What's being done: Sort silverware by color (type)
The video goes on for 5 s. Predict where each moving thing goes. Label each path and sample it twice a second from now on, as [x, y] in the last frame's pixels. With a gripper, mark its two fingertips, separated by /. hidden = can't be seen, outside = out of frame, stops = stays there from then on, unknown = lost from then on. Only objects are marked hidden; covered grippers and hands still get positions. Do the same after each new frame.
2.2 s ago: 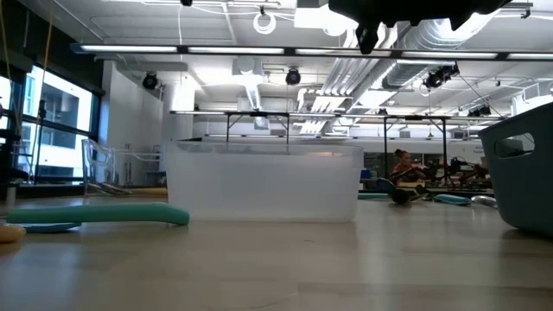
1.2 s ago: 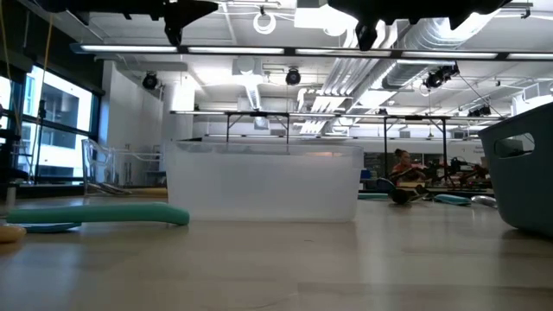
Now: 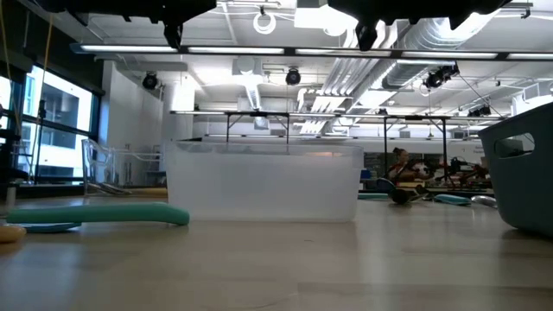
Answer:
black spoon: [400, 196] [400, 196] [400, 196] [400, 196] [400, 196] [401, 196] [399, 195] [397, 178] [384, 125] [365, 86] [317, 23]
robot's right gripper: [329, 2]/[329, 2] [332, 40]/[332, 40] [377, 116]/[381, 118] [388, 175]/[402, 177] [395, 201]/[410, 201] [399, 201]/[403, 201] [400, 201]/[400, 201] [398, 183]/[398, 183] [391, 120]/[391, 120] [364, 90]/[364, 90] [303, 11]/[303, 11]

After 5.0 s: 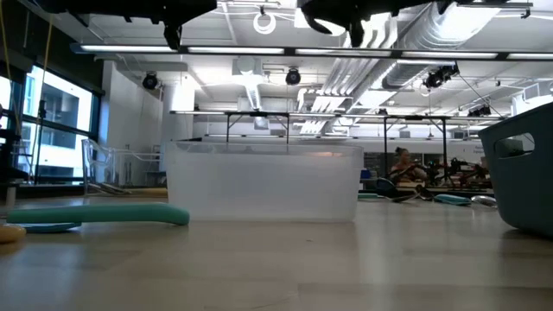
translucent plastic bin: [264, 182] [264, 182] [264, 182] [264, 182] [264, 182] [264, 182] [263, 182] [266, 182] [275, 182] [285, 181] [288, 181]
black spoon: [317, 23] [311, 14] [311, 11] [298, 45] [287, 124] [290, 165] [292, 181] [295, 189] [303, 194] [310, 198] [312, 201]
robot's left gripper: [216, 5]/[216, 5] [216, 4]/[216, 4] [217, 4]/[217, 4] [216, 18]/[216, 18] stops
robot's right gripper: [303, 11]/[303, 11] outside outside [293, 53]/[293, 53] [279, 133]/[279, 133] [276, 178]/[276, 178] [280, 196]/[281, 196] [282, 199]/[285, 200] [278, 197]/[289, 201] [273, 193]/[294, 201] [271, 94]/[286, 106]

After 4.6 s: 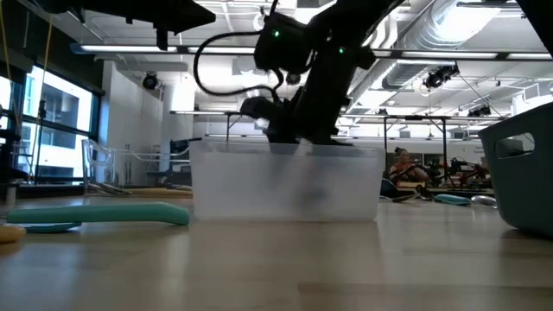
robot's left gripper: [215, 18]/[215, 18] [215, 18]/[215, 18] [215, 16]/[215, 16] [215, 16]/[215, 16] outside outside outside outside outside [167, 4]/outside [39, 38]/[16, 6]
robot's right gripper: [273, 186]/[294, 194] [275, 75]/[289, 86] [290, 43]/[301, 53] [335, 45]/[338, 57] [338, 0]/[336, 18] [336, 4]/[335, 11] stops

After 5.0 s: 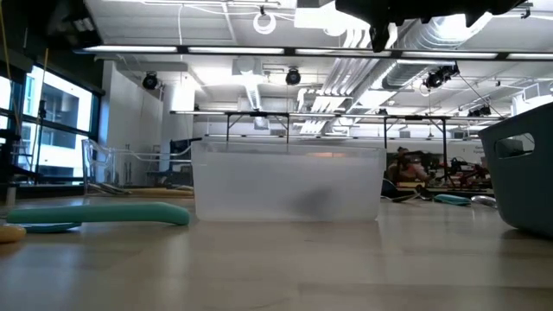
robot's left gripper: [39, 38]/[16, 6] outside outside outside outside outside outside outside outside outside outside
robot's right gripper: [336, 7]/[336, 7] [338, 20]/[338, 20] [338, 20]/[338, 20] [338, 20]/[338, 20] [338, 23]/[338, 23] [338, 24]/[338, 24] [338, 26]/[338, 26] [340, 31]/[340, 31] stops

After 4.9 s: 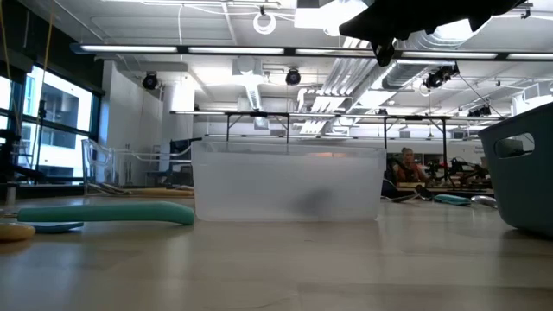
black fork: hidden hidden hidden hidden [183, 16] [188, 22] [191, 22] stops
robot's left gripper: outside outside outside [145, 15]/[145, 15] outside [200, 5]/[200, 5] [200, 6]/[200, 6] [200, 6]/[200, 6] [200, 6]/[200, 6] [201, 6]/[201, 6] [202, 10]/[202, 10]
robot's right gripper: [340, 31]/[340, 31] [340, 31]/[340, 31] [340, 31]/[340, 31] [340, 31]/[340, 31] [339, 29]/[339, 29] [338, 23]/[338, 23] [338, 23]/[338, 23] [338, 23]/[338, 23] [337, 18]/[337, 18] [336, 20]/[336, 20] [328, 14]/[328, 14]

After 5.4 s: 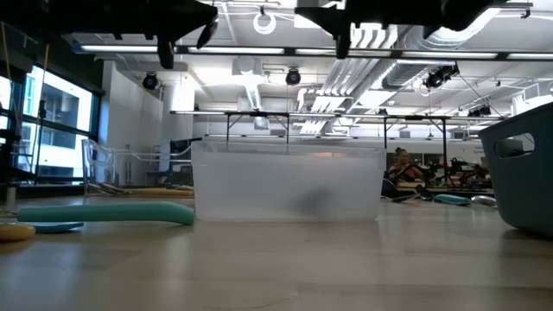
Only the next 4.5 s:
black fork: [208, 28] [244, 25] [262, 28] [263, 29] [281, 31] [315, 40] [330, 45] [326, 40] [304, 67] [270, 119]
robot's left gripper: [218, 15]/[218, 15] [258, 11]/[258, 11] [270, 19]/[270, 19] [270, 18]/[270, 17] [254, 34]/[255, 23] [216, 16]/[215, 5] [211, 21]/[211, 9] [211, 17]/[210, 5] [210, 20]/[210, 9] [210, 16]/[210, 4]
robot's right gripper: outside/[294, 10] outside/[261, 6] outside/[260, 3] outside [271, 5]/[271, 5] [307, 23]/[307, 23] [315, 26]/[315, 26] [314, 25]/[314, 25] [278, 33]/[278, 33] [251, 118]/[251, 118]

